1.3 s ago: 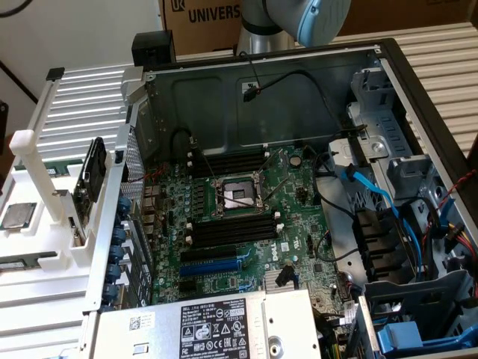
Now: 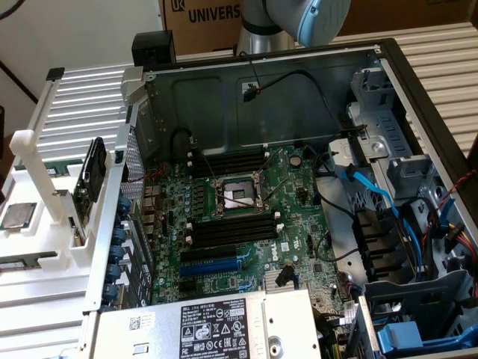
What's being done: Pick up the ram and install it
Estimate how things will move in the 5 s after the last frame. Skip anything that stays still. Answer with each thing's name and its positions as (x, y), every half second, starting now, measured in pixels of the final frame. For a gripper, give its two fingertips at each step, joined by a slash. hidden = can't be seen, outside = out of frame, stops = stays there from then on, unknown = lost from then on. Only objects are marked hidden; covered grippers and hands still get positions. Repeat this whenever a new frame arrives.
black robot gripper: outside outside outside outside outside outside (0, 249)/(2, 238) (0, 253)/(6, 239) (0, 254)/(5, 241) (0, 255)/(7, 242) (0, 256)/(10, 243)

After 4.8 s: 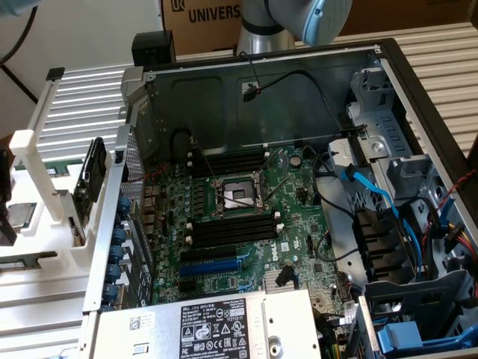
black robot gripper: (0, 256)/(9, 242) (1, 256)/(12, 243) (2, 257)/(13, 244) (2, 257)/(13, 245) (7, 254)/(15, 243) (13, 254)/(18, 242) (16, 257)/(21, 246) (19, 260)/(23, 248) (20, 263)/(24, 251) stops

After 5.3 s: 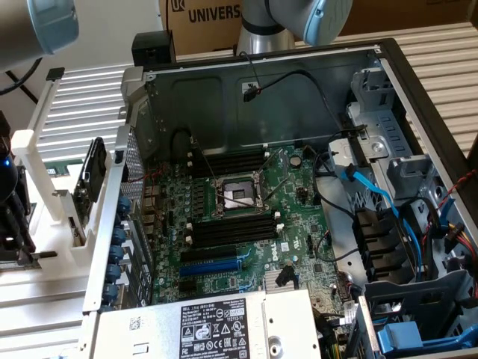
green RAM stick: (18, 262) (18, 262) (18, 262) (18, 262) (18, 262) (18, 262) (18, 261) (17, 260) (17, 259) (15, 250) (12, 240)
black robot gripper: (23, 265)/(26, 255) (24, 265)/(26, 256) (24, 265)/(26, 257) (24, 265)/(26, 258) (25, 266)/(26, 259) (25, 265)/(26, 259) (25, 264)/(26, 259) (25, 263)/(25, 258) (24, 262)/(25, 257) (19, 252)/(20, 247) (14, 242)/(16, 237)

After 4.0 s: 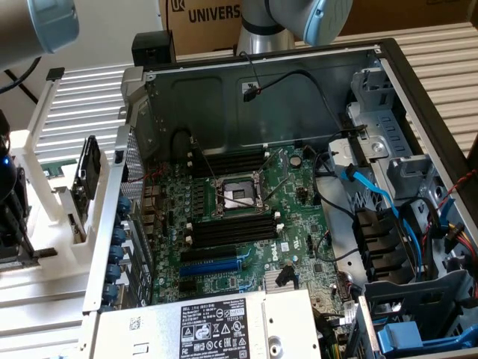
green RAM stick: (17, 259) (15, 250) (12, 240) (10, 231) (8, 217) (6, 203) (5, 195) (4, 188) (4, 178) (5, 171) (7, 163)
black robot gripper: (24, 262)/(25, 257) (19, 252)/(20, 247) (14, 242)/(16, 237) (10, 233)/(11, 227) outside outside outside outside outside outside outside

